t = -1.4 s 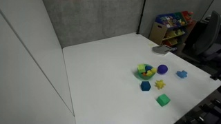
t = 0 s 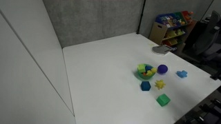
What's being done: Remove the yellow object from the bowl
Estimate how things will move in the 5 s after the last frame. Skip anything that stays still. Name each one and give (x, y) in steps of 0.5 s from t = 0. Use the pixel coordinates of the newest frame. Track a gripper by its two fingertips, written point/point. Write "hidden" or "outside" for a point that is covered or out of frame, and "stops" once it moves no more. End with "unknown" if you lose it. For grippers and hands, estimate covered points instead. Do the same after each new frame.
yellow toy duck: (151, 72) (151, 72) (151, 72) (151, 72) (151, 72) (151, 72) (151, 72) (152, 71) (152, 67) (158, 60) (164, 64)
lime green cube: (141, 68) (141, 68) (141, 68) (141, 68) (141, 68) (141, 68) (141, 68) (142, 68) (141, 67) (145, 71) (145, 71)
gripper: (218, 30)/(211, 34) (191, 40)/(186, 43) (176, 49)/(171, 52) (168, 55)/(163, 60) (162, 62)/(158, 68) (157, 67)/(152, 73) (153, 68)/(151, 71) (152, 67)/(152, 68) (152, 63)/(152, 64) (159, 56)/(158, 56) (171, 51)/(170, 51)

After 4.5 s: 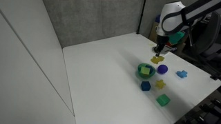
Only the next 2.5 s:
yellow toy duck: (157, 60) (164, 64) (171, 68) (172, 69) stops
gripper: (158, 56)/(158, 56) (170, 51)/(169, 51) (180, 46)/(175, 47) (182, 43)/(173, 45) (184, 41)/(175, 43) (193, 39)/(185, 43)

